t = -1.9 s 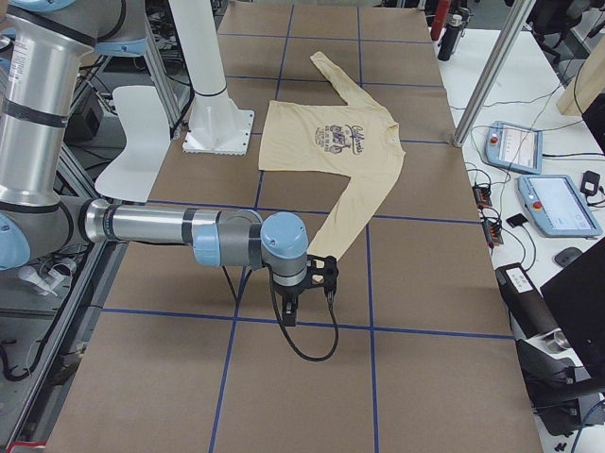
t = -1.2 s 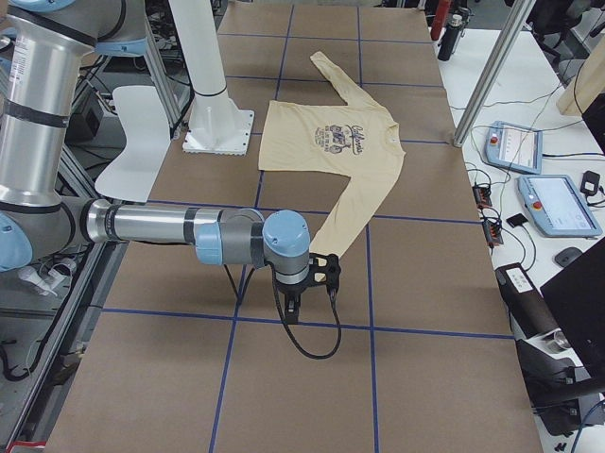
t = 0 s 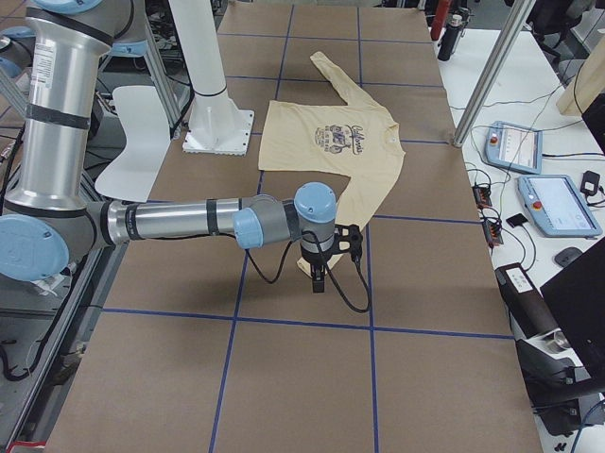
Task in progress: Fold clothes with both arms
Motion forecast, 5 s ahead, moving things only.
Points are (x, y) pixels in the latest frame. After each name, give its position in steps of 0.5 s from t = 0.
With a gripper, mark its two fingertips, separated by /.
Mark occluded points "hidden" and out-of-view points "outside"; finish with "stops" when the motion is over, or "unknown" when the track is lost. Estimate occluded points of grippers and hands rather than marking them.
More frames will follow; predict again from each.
robot's right gripper: (316, 259)/(318, 289) (324, 248)/(323, 274) (322, 254)/(321, 272) (321, 266)/(321, 277) (320, 270)/(319, 281) (320, 271)/(319, 282) (319, 273)/(318, 281) (320, 270)/(320, 271) (335, 233)/(334, 234) (360, 185)/(360, 185) (369, 128)/(369, 128)

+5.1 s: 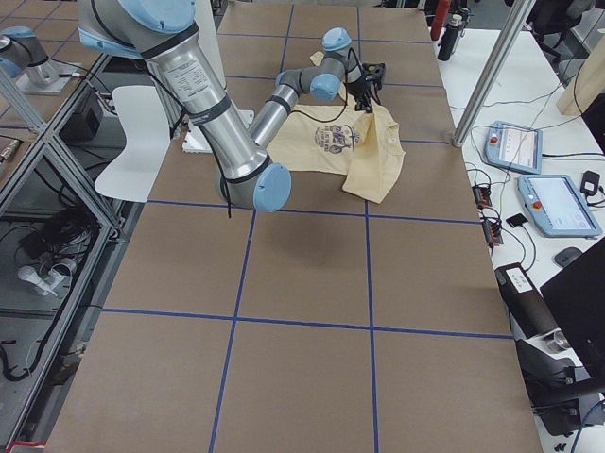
robot's left gripper: outside outside outside outside outside (347, 14)/(336, 19) (335, 28)/(327, 34) (328, 38)/(323, 45) (329, 44)/(324, 50) (326, 47)/(321, 54) (323, 51)/(320, 56)
robot's right gripper: (371, 113)/(370, 114) (377, 81)/(376, 81) (370, 73)/(370, 73) (385, 55)/(379, 65) (388, 76)/(379, 92) (377, 117)/(371, 135) (366, 156)/(365, 177) (358, 190)/(359, 214) (355, 196)/(358, 221) stops

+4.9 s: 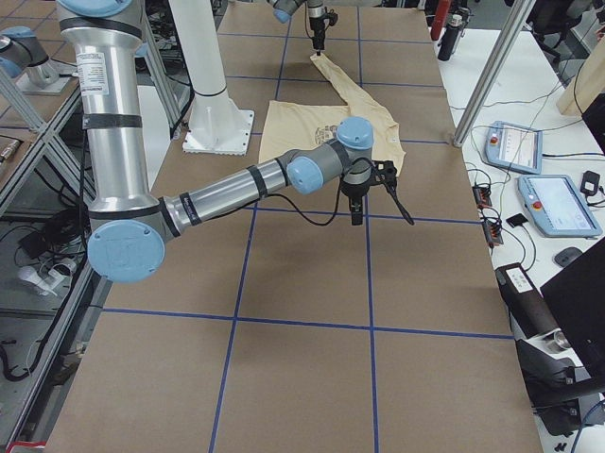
robot's left gripper: (323, 50)/(319, 56) (322, 53)/(320, 56) (322, 54)/(319, 57) (320, 55)/(319, 58) (320, 57)/(320, 57) (320, 56)/(319, 57) (335, 64)/(335, 64) (352, 89)/(352, 89) (354, 125)/(354, 126) (344, 139)/(347, 145) (339, 131)/(342, 143)

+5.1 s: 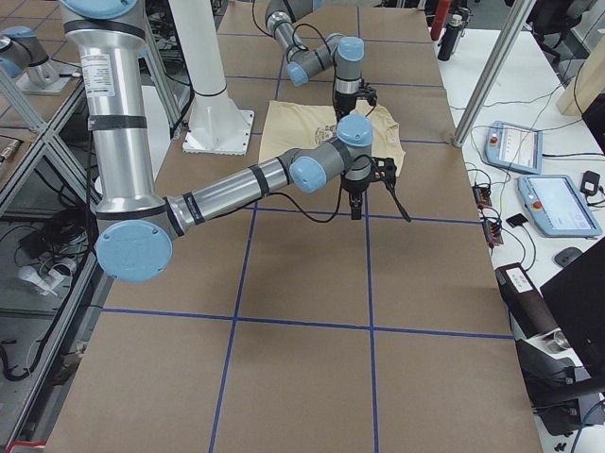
robot's left gripper: (336, 127)/(339, 139) (310, 107)/(308, 116) (291, 92)/(287, 101) (282, 94)/(278, 103) (278, 97)/(275, 105) (275, 99)/(272, 106) (275, 100)/(273, 106) (275, 100)/(273, 107) stops
robot's right gripper: (353, 183)/(352, 207) (325, 156)/(320, 180) (294, 149)/(288, 170) (279, 151)/(272, 170) (277, 148)/(270, 166) (275, 145)/(268, 163) (275, 146)/(268, 163) (275, 146)/(268, 164) (274, 146)/(267, 164) (272, 149)/(265, 166) (267, 156)/(260, 170)

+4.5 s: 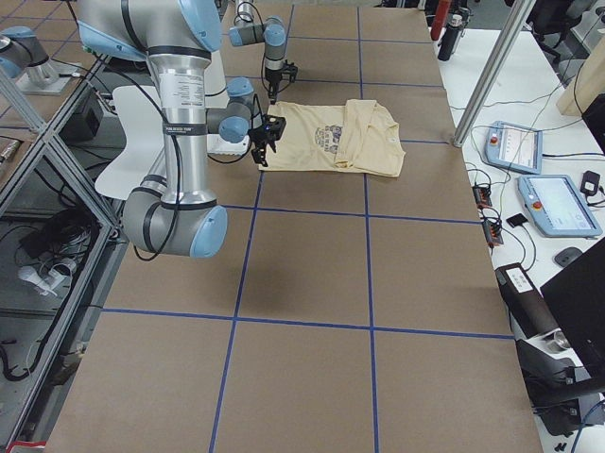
yellow long-sleeve printed shirt: (334, 138) (334, 138) (334, 138) (334, 138) (334, 137) (332, 136) (320, 132) (308, 128) (314, 129) (320, 129) (324, 130)
robot's left gripper: (274, 104)/(274, 104) (273, 104)/(273, 104) (273, 104)/(272, 104) (272, 104)/(272, 104) (272, 103)/(272, 103) (271, 101)/(271, 101) (256, 76)/(256, 76) (254, 60)/(254, 60) (291, 75)/(291, 76) (308, 65)/(308, 65) (327, 83)/(327, 84)
robot's right gripper: (273, 149)/(265, 166) (267, 155)/(260, 170) (264, 163)/(261, 170) (263, 166)/(260, 172) (263, 166)/(261, 171) (263, 165)/(263, 165) (259, 132)/(258, 132) (257, 117)/(256, 117) (302, 125)/(302, 125) (330, 114)/(329, 115) (346, 130)/(346, 130)

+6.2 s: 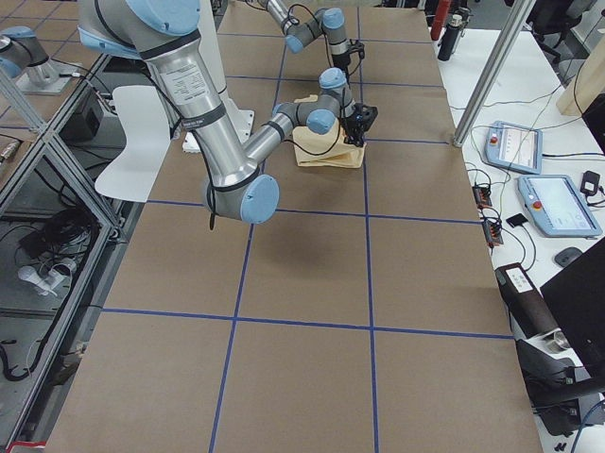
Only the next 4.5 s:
yellow long-sleeve printed shirt: (328, 131) (328, 131) (328, 131) (328, 131) (328, 131) (328, 131) (328, 131) (328, 131) (340, 123) (353, 114)
robot's left gripper: (349, 91)/(349, 91) (345, 86)/(344, 90) (324, 77)/(320, 85) (299, 95)/(297, 102) (295, 100)/(294, 105) (295, 101)/(294, 105) (295, 103)/(294, 105) (297, 102)/(297, 102) (323, 91)/(323, 91) (373, 86)/(373, 87)
robot's right gripper: (362, 146)/(362, 146) (365, 145)/(361, 153) (367, 145)/(359, 163) stops

